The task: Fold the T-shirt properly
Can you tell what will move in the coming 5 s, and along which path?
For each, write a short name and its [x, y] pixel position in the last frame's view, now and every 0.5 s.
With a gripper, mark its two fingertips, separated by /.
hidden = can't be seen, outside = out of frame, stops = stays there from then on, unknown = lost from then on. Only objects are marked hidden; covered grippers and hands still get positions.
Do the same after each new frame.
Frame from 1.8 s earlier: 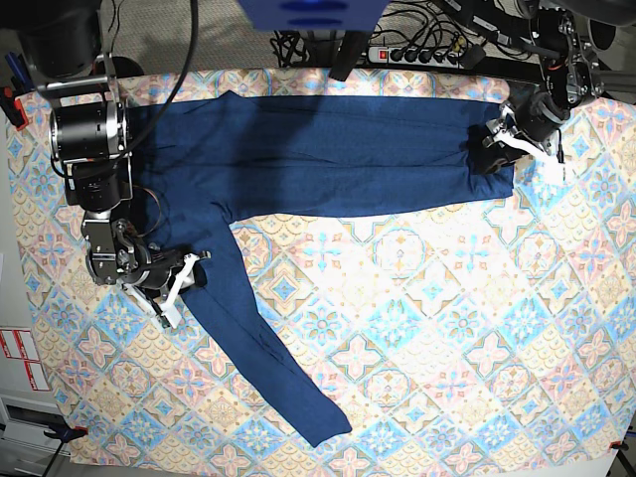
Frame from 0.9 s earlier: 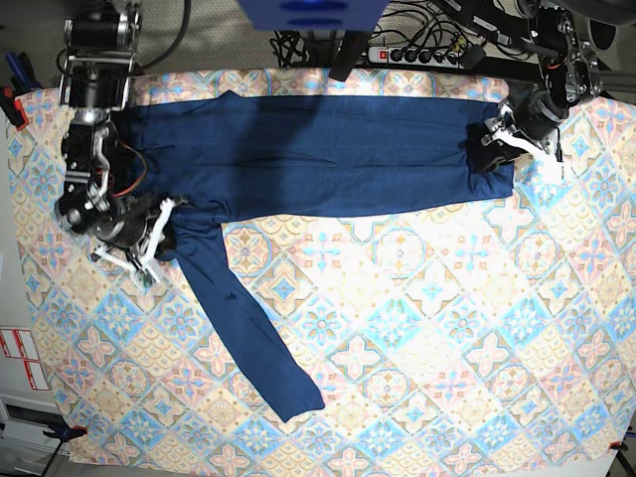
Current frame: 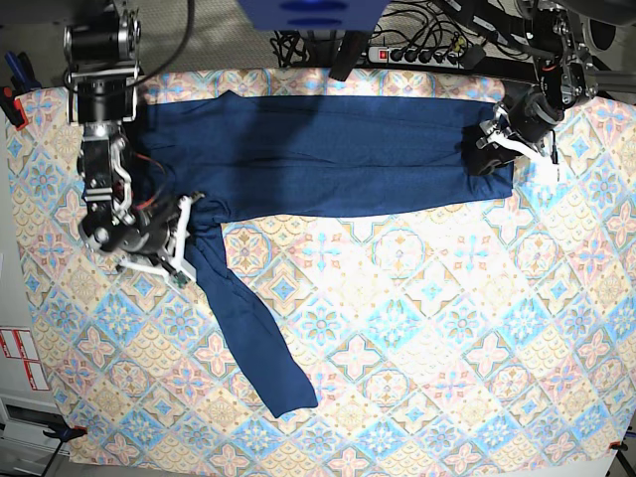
navy blue long-sleeved T-shirt: [285, 181] [285, 181] [285, 181] [286, 181] [287, 178] [293, 169] [295, 166] stops
robot's left gripper: [483, 163]/[468, 168] [484, 164]/[469, 168] [484, 168]/[470, 172] [484, 168]/[470, 172] [483, 168]/[469, 172] [483, 167]/[469, 171] [483, 167]/[468, 171] [486, 212]/[470, 214] [393, 271]/[375, 272] [314, 281]/[280, 276] [301, 263]/[268, 261]
robot's right gripper: [181, 229]/[178, 231] [184, 252]/[161, 268] [197, 235]/[177, 249] [200, 250]/[199, 251] [198, 248]/[196, 249] [254, 170]/[253, 172] [305, 130]/[302, 135] [207, 187]/[197, 194] [148, 200]/[138, 205] stops

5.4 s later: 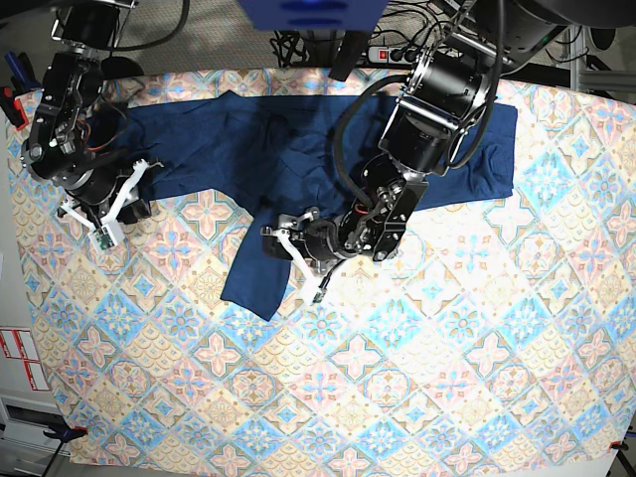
navy blue long-sleeved T-shirt: [297, 165] [300, 164] [304, 156] stops
robot's left gripper: [274, 245]/[252, 240] [289, 257]/[288, 256] [362, 230]/[361, 230] [437, 183]/[436, 183] [449, 166]/[448, 166] [489, 169]/[488, 169] [483, 153]/[457, 155] [483, 157]/[454, 158] [480, 153]/[451, 154] [472, 151]/[444, 153] [472, 151]/[444, 153]
robot's right gripper: [146, 201]/[135, 206] [145, 202]/[134, 207] [146, 205]/[135, 210] [146, 204]/[135, 209] [163, 200]/[152, 206] [163, 202]/[152, 208] [141, 196]/[131, 202] [139, 185]/[132, 196] [160, 179]/[159, 195] [155, 172]/[155, 189] [147, 203]/[147, 203]

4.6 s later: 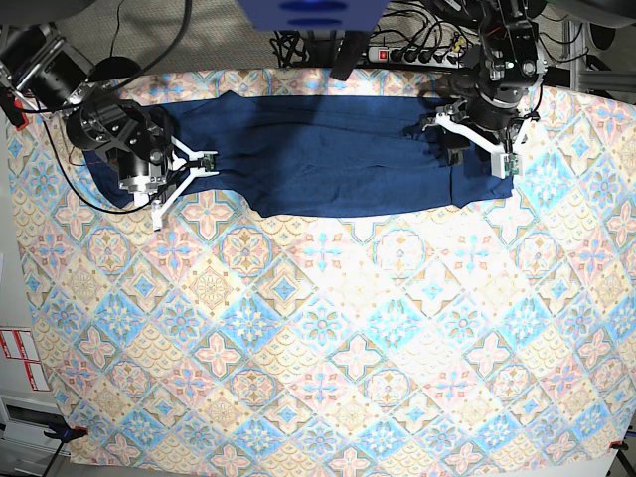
navy blue long-sleeved T-shirt: [304, 154] [301, 155] [298, 156] [297, 156] [296, 157] [296, 157] [296, 157] [296, 157] [296, 157] [289, 156] [315, 160]
robot's left gripper: [472, 151]/[444, 154] [472, 152]/[444, 154] [473, 152]/[445, 154] [474, 152]/[446, 154] [487, 156]/[461, 162] [544, 158]/[520, 164] [529, 162]/[492, 162] [529, 147]/[488, 151] [503, 150]/[464, 153] [443, 136]/[430, 135] [507, 170]/[499, 171]
robot's right gripper: [149, 172]/[149, 188] [140, 214]/[140, 214] [135, 235]/[135, 236] [142, 208]/[142, 215] [143, 208]/[140, 219] [182, 192]/[178, 203] [182, 189]/[177, 200] [182, 189]/[177, 199] [182, 191]/[177, 202] [182, 193]/[177, 204] [176, 195]/[171, 206]

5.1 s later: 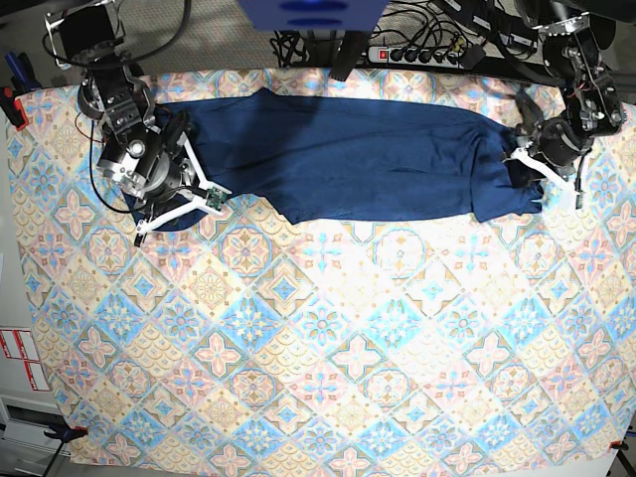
navy blue long-sleeved T-shirt: [323, 161] [308, 160] [293, 159] [283, 159] [284, 159] [285, 159] [285, 159] [285, 159] [281, 159] [277, 159] [275, 159]
robot's left gripper: [518, 175]/[509, 176] [456, 178]/[447, 177] [390, 178]/[381, 176] [364, 168]/[346, 163] [412, 165]/[378, 151] [340, 129]/[328, 122] [365, 154]/[352, 146] [342, 182]/[329, 176] [335, 182]/[321, 175] [383, 132]/[371, 123] [406, 134]/[392, 127]
robot's right gripper: [175, 195]/[170, 206] [173, 198]/[168, 209] [159, 198]/[153, 208] [159, 199]/[153, 209] [159, 200]/[153, 210] [159, 199]/[153, 209] [151, 201]/[145, 211] [153, 201]/[147, 211] [142, 194]/[135, 204] [121, 193]/[109, 203] [115, 178]/[100, 187]

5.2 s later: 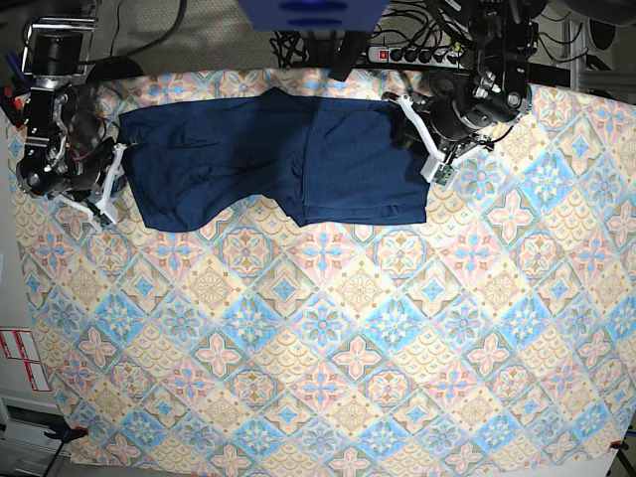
navy blue long-sleeved T-shirt: [275, 159] [275, 159] [275, 159] [278, 159] [277, 159] [273, 181] [281, 186] [309, 176] [323, 173] stops
robot's left gripper: [409, 140]/[395, 133] [424, 150]/[410, 145] [424, 151]/[410, 146] [424, 151]/[409, 146] [424, 152]/[410, 147] [415, 165]/[400, 163] [414, 164]/[400, 161] [428, 166]/[413, 164] [432, 161]/[418, 160] [432, 161]/[418, 160] [390, 159]/[376, 154]
robot's right gripper: [122, 162]/[108, 170] [135, 167]/[121, 172] [148, 167]/[134, 171] [181, 159]/[168, 162] [171, 160]/[169, 160] [147, 220]/[146, 221] [155, 218]/[154, 218] [277, 208]/[276, 209] [325, 178]/[324, 180] [349, 172]/[342, 184] [276, 203]/[268, 214]

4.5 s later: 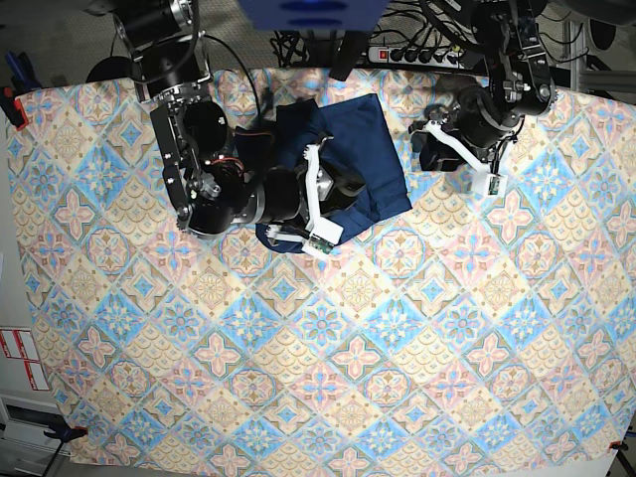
navy blue long-sleeved T-shirt: [322, 174] [321, 175] [320, 175] [320, 175] [320, 175] [325, 173] [335, 166] [337, 161] [337, 160] [331, 164] [324, 170]
robot's left gripper: [432, 161]/[418, 160] [390, 159]/[376, 154] [374, 145]/[359, 142] [359, 164]/[337, 162] [343, 170]/[324, 171] [358, 163]/[357, 163] [398, 155]/[396, 155] [404, 140]/[384, 140] [415, 147]/[392, 143] [359, 113]/[338, 102] [359, 120]/[351, 115]
robot's right gripper: [349, 172]/[342, 184] [276, 203]/[268, 214] [241, 221]/[232, 231] [240, 219]/[230, 230] [240, 219]/[231, 230] [232, 229]/[222, 238] [233, 225]/[222, 235] [287, 196]/[280, 209] [337, 196]/[332, 209] [305, 224]/[300, 236] [287, 271]/[279, 283]

